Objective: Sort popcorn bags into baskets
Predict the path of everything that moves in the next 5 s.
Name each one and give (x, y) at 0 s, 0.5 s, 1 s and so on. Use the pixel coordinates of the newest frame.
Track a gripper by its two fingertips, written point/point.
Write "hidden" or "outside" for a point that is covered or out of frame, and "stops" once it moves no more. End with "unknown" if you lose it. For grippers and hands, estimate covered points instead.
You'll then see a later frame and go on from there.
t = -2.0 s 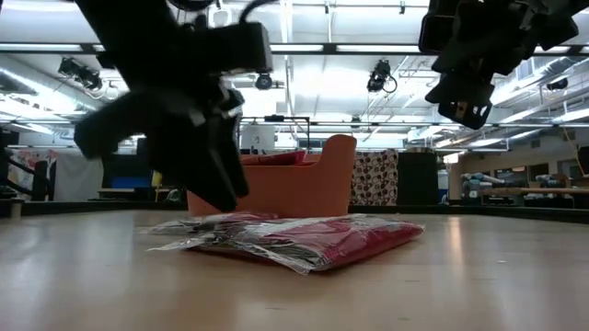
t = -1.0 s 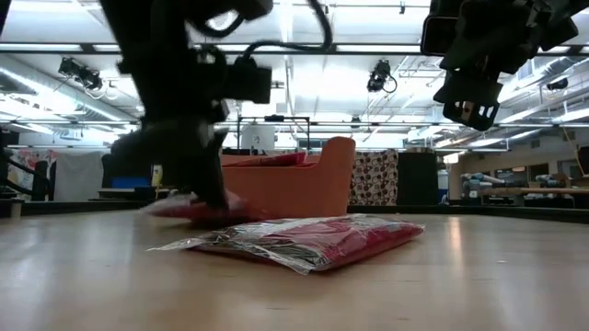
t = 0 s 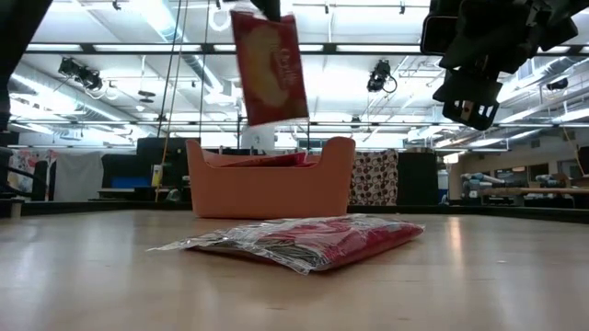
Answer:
red popcorn bag: (270, 67) (321, 96) (284, 134) (270, 145) (265, 155) (261, 163) stops
robot's left gripper: (276, 27)/(276, 27) (315, 60)/(315, 60) (275, 110)/(276, 110) (256, 118)/(265, 118) (284, 102)/(281, 97) (286, 64)/(281, 48) (280, 35)/(269, 13) (232, 131)/(207, 110) (166, 114)/(145, 97) (172, 9)/outside outside
robot's right gripper: (442, 67)/(437, 97) (438, 59)/(433, 90) (442, 56)/(436, 88) (442, 47)/(436, 80) (443, 45)/(436, 79) (455, 42)/(447, 77) (577, 56)/(539, 94) (574, 64)/(517, 94) (440, 155)/(402, 146) (372, 244)/(345, 220) (374, 207)/(357, 195)

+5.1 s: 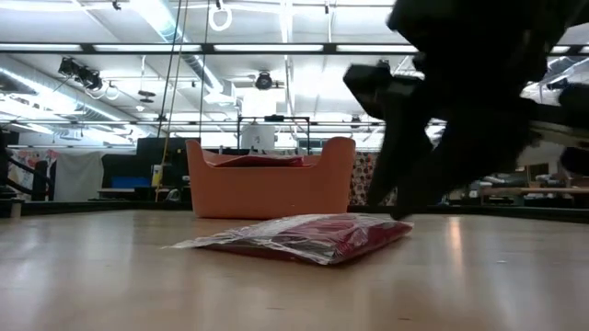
red popcorn bag: (302, 237) (300, 237) (300, 238) (295, 197) (316, 125) (314, 46) (305, 3) (302, 21) (278, 76) (265, 138) (265, 149)
robot's left gripper: outside outside outside outside (201, 8)/outside (219, 32)/outside (234, 28)/(237, 2) (231, 8)/(232, 4) (262, 85)/(263, 83) (248, 132)/(250, 129) (240, 141)/(251, 126)
robot's right gripper: (389, 208)/(368, 196) (398, 226)/(369, 208) (401, 242)/(370, 223) (390, 230)/(388, 229) (400, 82)/(400, 82) (401, 2)/(401, 2) outside outside outside outside (396, 10)/(396, 23)

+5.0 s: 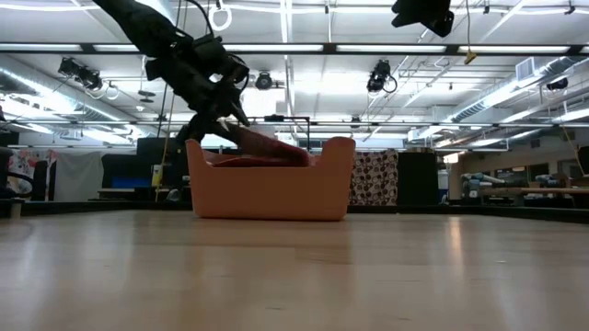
robot's left gripper: (240, 141)/(251, 126) (219, 123)/(228, 109) (224, 67)/(228, 50) (202, 55)/(204, 43) (183, 72)/(183, 68) (177, 87)/(177, 86) (173, 115)/(173, 114) (169, 131)/(169, 131) stops
robot's right gripper: (396, 10)/(396, 23) (393, 9)/(394, 22) (420, 21)/(420, 35) (451, 21)/(449, 37) (463, 45)/(461, 61) (462, 65)/(460, 81) (453, 103)/(454, 116) (456, 104)/(453, 110) stops

